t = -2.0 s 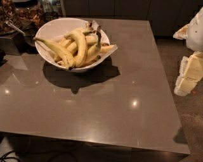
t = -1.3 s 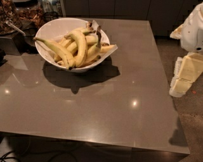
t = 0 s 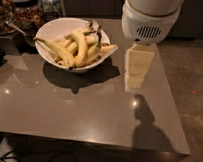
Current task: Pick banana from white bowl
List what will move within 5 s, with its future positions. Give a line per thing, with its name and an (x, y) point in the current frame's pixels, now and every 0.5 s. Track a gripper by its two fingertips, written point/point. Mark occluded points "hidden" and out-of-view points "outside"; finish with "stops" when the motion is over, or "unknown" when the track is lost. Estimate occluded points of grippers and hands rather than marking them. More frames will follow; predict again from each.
robot gripper: (132, 90)/(136, 32) (96, 76)/(101, 24) (72, 66)/(78, 18) (71, 59)/(82, 15) (69, 50)/(85, 12) (66, 46)/(85, 12) (63, 46)/(84, 14) (66, 44)/(89, 18) (71, 43)/(94, 23) (74, 44)/(94, 28) (73, 46)/(92, 32)

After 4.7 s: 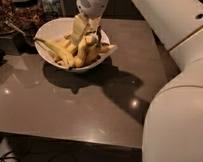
curved yellow banana: (81, 47) (81, 47) (81, 47) (81, 47) (81, 47) (81, 45) (81, 44) (80, 45) (79, 44) (80, 43) (87, 41)
robot gripper: (75, 44)/(93, 29) (73, 47)/(91, 33) (73, 48)/(89, 35) (75, 49)/(88, 37) (76, 48)/(87, 38) (75, 45)/(86, 36) (75, 43)/(84, 34) (73, 42)/(82, 34) (72, 42)/(80, 33) (75, 40)/(82, 32) (83, 39)/(88, 31)

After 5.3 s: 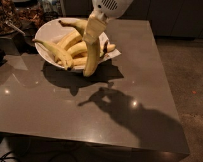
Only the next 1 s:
curved yellow banana: (90, 44) (98, 49) (107, 57)
robot gripper: (88, 42)/(93, 34) (96, 48)/(101, 39) (106, 56)/(110, 46)

